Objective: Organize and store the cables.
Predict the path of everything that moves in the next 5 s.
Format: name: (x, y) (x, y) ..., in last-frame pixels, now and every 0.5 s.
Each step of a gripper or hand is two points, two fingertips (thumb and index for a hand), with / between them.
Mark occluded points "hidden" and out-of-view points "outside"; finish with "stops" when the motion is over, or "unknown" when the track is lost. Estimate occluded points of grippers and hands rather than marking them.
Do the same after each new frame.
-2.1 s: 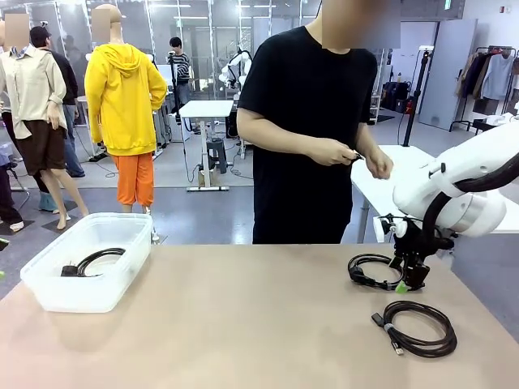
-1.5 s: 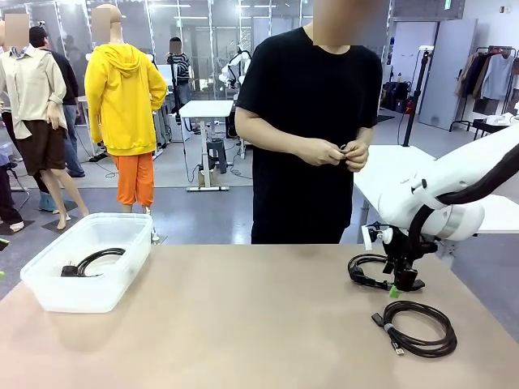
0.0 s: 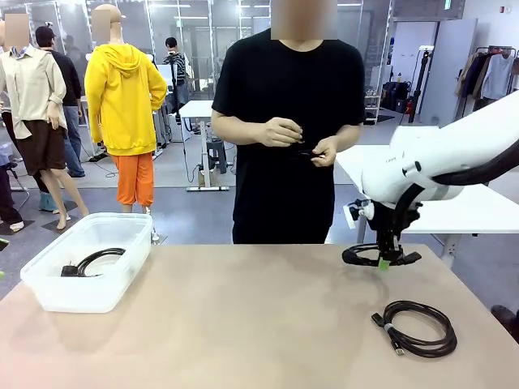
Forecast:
coiled black power cable: (377, 255) (327, 256) (269, 279) (248, 302) (250, 306) stops
small coiled black USB cable: (301, 152) (258, 155) (234, 158) (243, 160) (263, 161) (270, 160) (278, 159) stops
hand on the left: (302, 130)/(302, 138) (264, 145)/(258, 150) (238, 153)/(234, 159) (245, 154)/(246, 161) (264, 156)/(266, 165) (273, 155)/(274, 163) (281, 154)/(281, 162) (284, 152)/(284, 159) (283, 154)/(281, 161) stops
hand on the right: (313, 152)/(312, 160) (266, 150)/(264, 159) (239, 157)/(236, 163) (248, 157)/(247, 162) (267, 159)/(267, 166) (275, 158)/(274, 165) (284, 157)/(281, 163) (286, 153)/(283, 160) (285, 155)/(281, 161) (285, 156)/(282, 163) (286, 159)/(284, 165)
robot's left gripper: outside/(5, 249) outside/(5, 249) outside/(5, 249) outside/(5, 249) outside/(5, 249) (5, 272)/(13, 241) (85, 241)/(95, 212) (135, 255)/(146, 229) (176, 266)/(184, 244) (194, 254)/(203, 236) (193, 253)/(201, 235)
robot's right gripper: (381, 263)/(382, 267) (330, 264)/(331, 268) (273, 284)/(274, 290) (252, 313)/(253, 319) (253, 300)/(256, 327) (269, 280)/(272, 306) (325, 246)/(327, 272) (404, 247)/(410, 275) (498, 254)/(507, 284) outside outside

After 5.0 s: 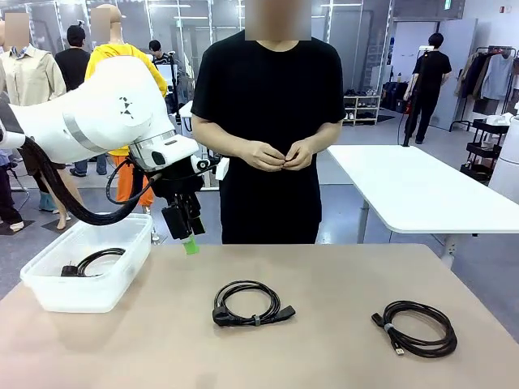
coiled black power cable: (250, 306) (250, 306) (250, 306) (250, 306) (250, 306) (249, 304) (247, 301) (240, 293) (212, 264) (207, 255) (174, 236)
small coiled black USB cable: (281, 160) (282, 159) (283, 157) (281, 151) (280, 150) (275, 154) (266, 159) (262, 167) (275, 182) (279, 220) (311, 268)
hand on the left: (285, 157)/(283, 164) (285, 154)/(283, 161) (284, 150)/(284, 157) (283, 140)/(282, 147) (282, 140)/(280, 146) (272, 147)/(270, 153) (257, 153)/(254, 160) (248, 162)/(245, 169) (265, 177)/(261, 186) (275, 208)/(264, 215) (263, 228)/(256, 232)
hand on the right: (286, 159)/(284, 165) (286, 157)/(284, 164) (286, 153)/(284, 161) (284, 142)/(283, 150) (283, 139)/(282, 146) (280, 144)/(280, 152) (277, 152)/(277, 162) (277, 162)/(278, 172) (285, 178)/(295, 186) (294, 211)/(307, 219) (317, 258)/(332, 263)
robot's left gripper: (193, 253)/(201, 235) (206, 268)/(212, 250) (234, 302)/(230, 283) (250, 321)/(240, 301) (262, 333)/(252, 312) (257, 329)/(257, 327) (259, 330)/(257, 325) (244, 300)/(243, 295) (202, 268)/(203, 262) (205, 271)/(206, 266) (168, 252)/(171, 246)

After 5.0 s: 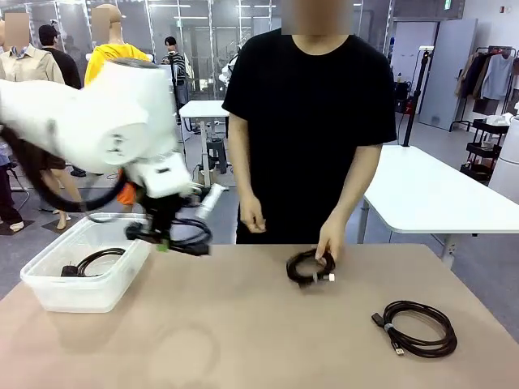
coiled black power cable: (174, 236) (104, 212) (82, 226) (86, 248) (92, 257) stops
small coiled black USB cable: (311, 268) (312, 290) stops
hand on the left: (263, 228)/(256, 232) (225, 224)/(221, 229) (228, 241)/(222, 246) (226, 244)/(220, 250) (220, 243)/(215, 250) (235, 238)/(230, 243) (236, 231)/(231, 236) (219, 236)/(214, 241) (191, 241)/(186, 245) (175, 241)/(169, 246) (191, 241)/(185, 246)
hand on the right: (317, 258)/(332, 263) (316, 262)/(341, 281) (307, 229)/(309, 234) (314, 216)/(315, 220) (316, 228)/(320, 232) (320, 237)/(325, 242) (323, 240)/(328, 244) (307, 239)/(312, 244) (276, 240)/(281, 245) (262, 241)/(268, 246) (276, 241)/(281, 246)
robot's left gripper: (168, 252)/(171, 246) (91, 226)/(96, 221) (65, 241)/(69, 236) (80, 264)/(82, 259) (86, 270)/(94, 251) (86, 265)/(95, 244) (82, 267)/(93, 242) (83, 267)/(93, 243) (83, 267)/(93, 242) (43, 238)/(59, 212) (9, 253)/(24, 221)

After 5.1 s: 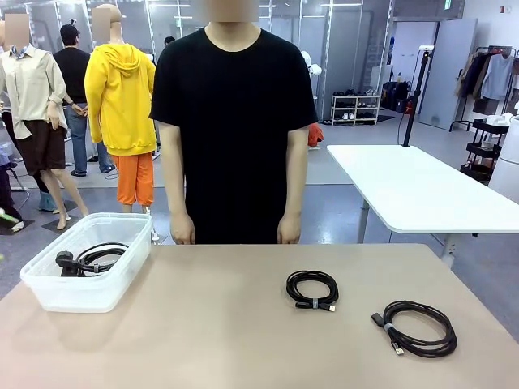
robot's left gripper: outside/(15, 227) outside stops
robot's right gripper: outside outside outside outside outside outside (480, 237)/(489, 265) (375, 251)/(387, 280) (339, 269)/(347, 297) (320, 278)/(325, 305) (315, 288)/(320, 315)

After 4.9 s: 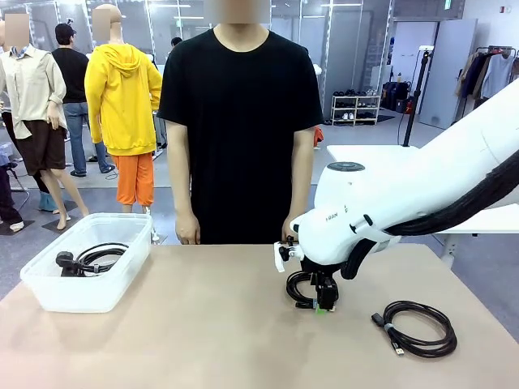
small coiled black USB cable: (312, 290) (312, 290) (312, 282) (312, 272) (288, 264) (251, 285) (240, 309) (243, 318) stops
robot's left gripper: outside outside outside outside outside outside outside outside outside (13, 280)/(33, 242) (98, 271)/(115, 239)
robot's right gripper: (315, 286)/(320, 313) (318, 302)/(321, 315) (317, 304)/(319, 312) (316, 298)/(317, 302) (295, 266)/(295, 270) (250, 304)/(250, 308) (242, 321)/(242, 327) (247, 305)/(246, 327) (256, 286)/(253, 311) (303, 256)/(299, 278) (375, 254)/(380, 276)

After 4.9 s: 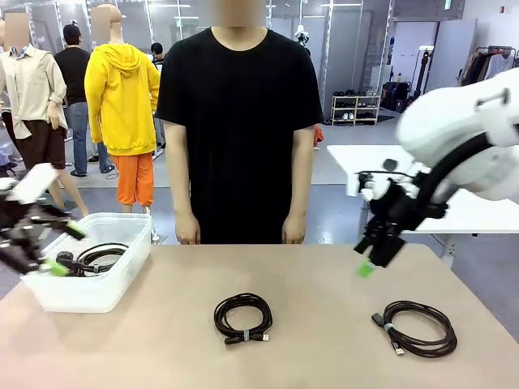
small coiled black USB cable: (243, 318) (243, 318) (243, 318) (243, 318) (243, 318) (243, 318) (243, 318) (243, 318) (243, 318) (243, 318) (241, 308)
robot's left gripper: (70, 274)/(89, 240) (128, 273)/(143, 243) (142, 297)/(160, 267) (155, 296)/(173, 268) (153, 294)/(170, 267) (200, 312)/(208, 285) (234, 330)/(233, 305) (244, 341)/(241, 314) (245, 340)/(244, 335) (245, 343)/(245, 334) (244, 330)/(244, 326)
robot's right gripper: (362, 253)/(364, 274) (421, 255)/(437, 279) (469, 258)/(491, 287) (473, 262)/(497, 291) stops

